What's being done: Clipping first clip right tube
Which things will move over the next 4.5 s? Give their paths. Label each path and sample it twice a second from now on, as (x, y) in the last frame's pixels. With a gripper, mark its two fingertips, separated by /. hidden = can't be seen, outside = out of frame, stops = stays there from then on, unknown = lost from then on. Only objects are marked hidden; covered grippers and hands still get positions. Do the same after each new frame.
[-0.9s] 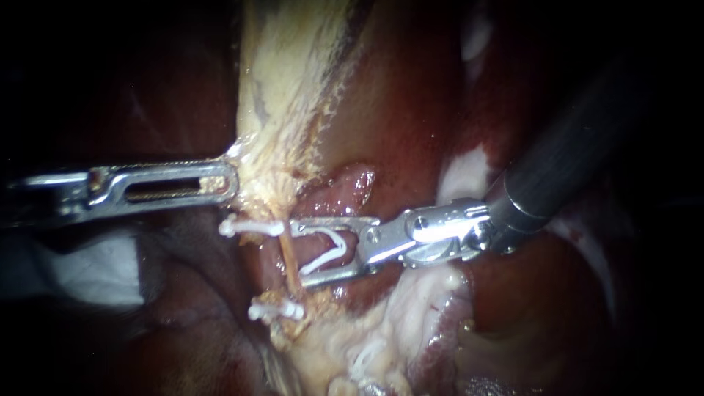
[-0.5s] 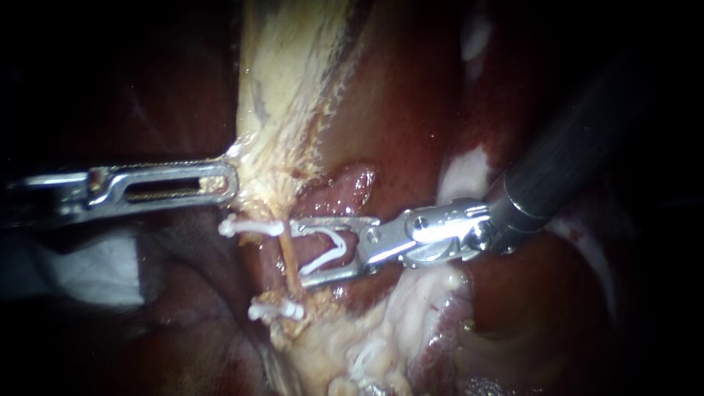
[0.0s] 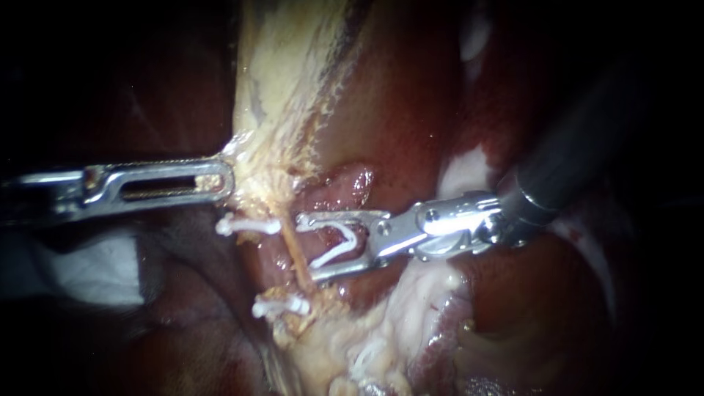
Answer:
white surgical clip: (332, 242) (363, 232) (369, 234) (339, 252) (326, 261) (312, 278) (305, 294) (294, 304) (291, 306) (288, 309)
right gripper: (299, 218)/(312, 276) (329, 205)/(337, 269) (334, 206)/(338, 273) (305, 225)/(308, 289) (293, 234)/(295, 297) (278, 250)/(285, 315) (269, 272)/(279, 331) (259, 286)/(271, 342) (254, 298)/(264, 336) (250, 310)/(257, 330)

